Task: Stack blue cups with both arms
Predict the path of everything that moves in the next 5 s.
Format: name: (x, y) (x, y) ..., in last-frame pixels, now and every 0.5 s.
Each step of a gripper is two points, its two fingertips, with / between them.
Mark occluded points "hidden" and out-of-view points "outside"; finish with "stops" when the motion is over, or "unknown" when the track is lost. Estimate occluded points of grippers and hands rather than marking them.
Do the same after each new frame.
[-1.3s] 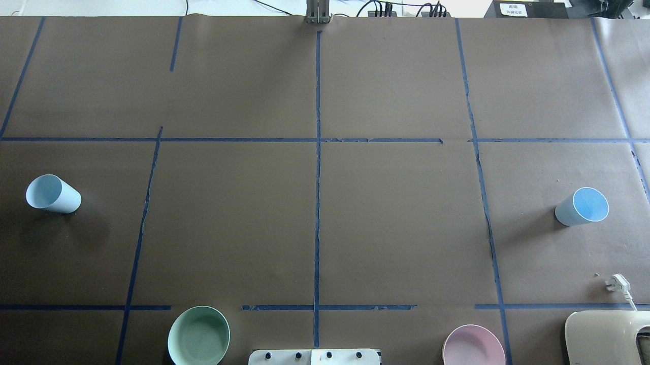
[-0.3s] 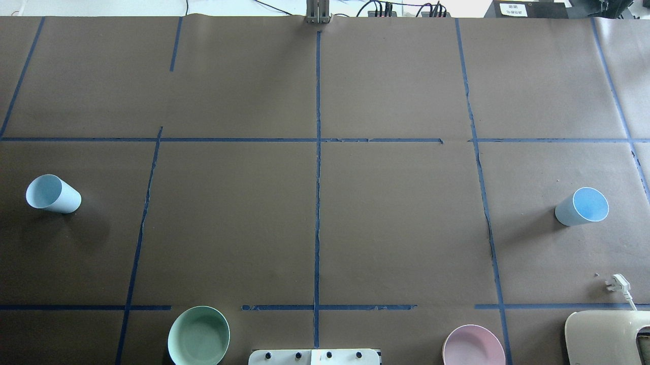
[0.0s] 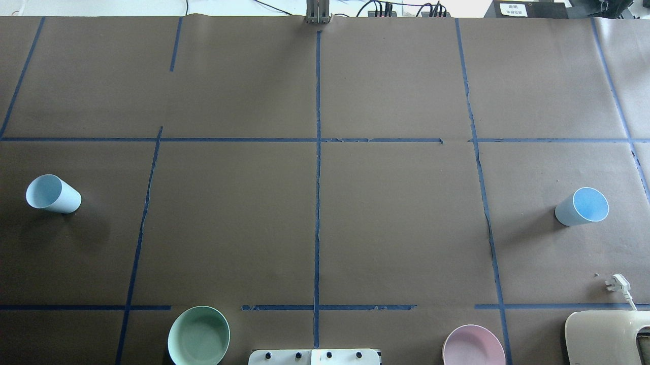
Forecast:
pale blue cup: (53, 194) (53, 194) (53, 194) (53, 194) (53, 194) (54, 194) (97, 190) (202, 183) (292, 179) (312, 189) (316, 194)
robot's left gripper: outside outside outside outside/(22, 192) (11, 197)/(47, 198) (26, 197)/(52, 198) (60, 187)/(61, 187) (202, 179)/(203, 179) (280, 183)/(281, 183) (297, 194)/(298, 194) (300, 200)/(301, 200)
robot's right gripper: outside outside outside outside outside outside outside outside outside outside (649, 156)/outside

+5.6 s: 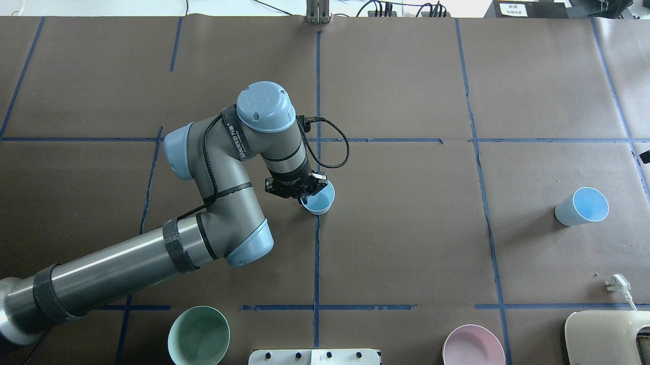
blue cup: (582, 207) (582, 207) (582, 207) (582, 207) (582, 207) (581, 207) (570, 203) (523, 189) (432, 166) (363, 175) (331, 182)
robot's left gripper: (303, 201)/(304, 201) (301, 201)/(309, 200) (288, 189)/(323, 183) (258, 158)/(297, 146) (250, 156)/(289, 144) (244, 158)/(284, 145) (228, 156)/(267, 144) (210, 151)/(250, 138) (195, 148)/(235, 134) (188, 148)/(228, 134) (187, 148)/(226, 134)
robot's right gripper: (644, 159)/outside (642, 160)/outside (623, 163)/outside (594, 185)/(623, 178) (588, 203)/(617, 197) (583, 212)/(611, 206) (584, 212)/(589, 211) (533, 187)/(534, 187) (438, 168)/(440, 168) (372, 181)/(374, 181) (343, 183)/(345, 183)

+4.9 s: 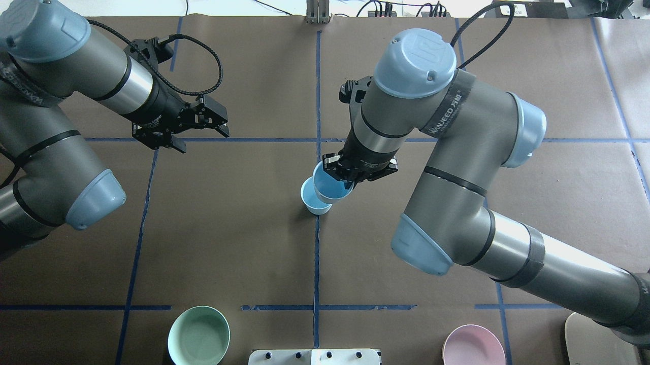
blue cup: (332, 181) (327, 183) (321, 184) (317, 187) (319, 192) stops
robot's left gripper: (187, 148)/(227, 134) (187, 149)/(227, 134) (187, 149)/(227, 135) (188, 149)/(227, 135) (187, 149)/(227, 135) (131, 144)/(169, 137) outside/(32, 125) outside outside outside outside
robot's right gripper: (349, 184)/(351, 184) (333, 179)/(335, 179) (335, 183)/(336, 183) (333, 187)/(335, 187) (318, 184)/(346, 183) (387, 154)/(429, 154) (527, 137)/(564, 128) (647, 133)/outside outside outside outside

